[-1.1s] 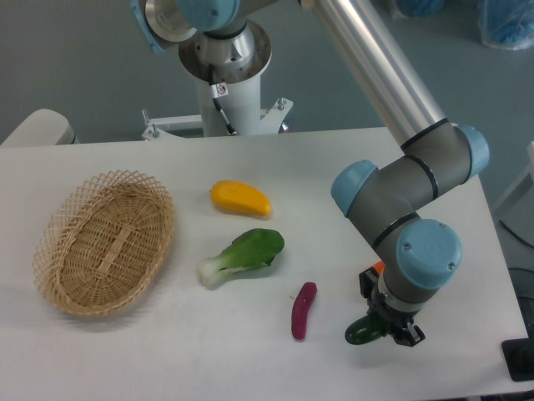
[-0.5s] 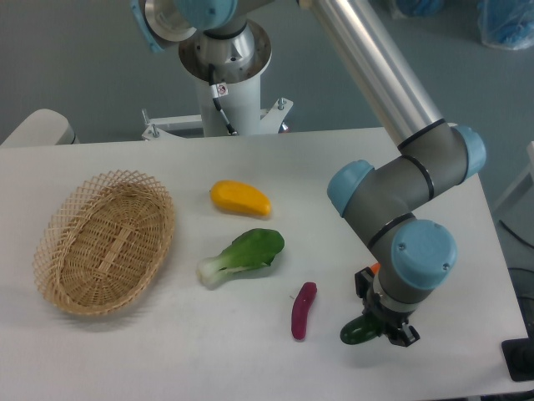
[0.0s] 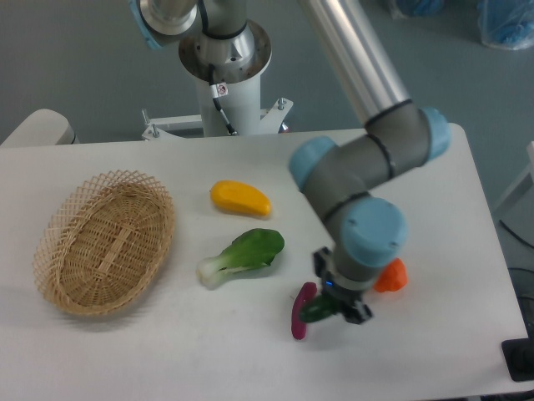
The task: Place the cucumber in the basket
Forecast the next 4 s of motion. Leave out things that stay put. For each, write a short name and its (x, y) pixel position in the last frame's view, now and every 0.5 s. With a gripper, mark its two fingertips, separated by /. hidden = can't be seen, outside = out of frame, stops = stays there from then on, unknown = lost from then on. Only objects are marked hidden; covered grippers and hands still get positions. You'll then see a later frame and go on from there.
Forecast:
dark green cucumber: (338, 303) (254, 263) (175, 240) (145, 242) (128, 251) (111, 259) stops
gripper: (339, 304)/(338, 303) (249, 266)/(249, 266) (163, 240)/(163, 239) (109, 249)/(108, 248) (106, 263)/(93, 244) (125, 276)/(101, 241) (195, 300)/(166, 265) (295, 330)/(264, 291) (362, 345)/(331, 303)

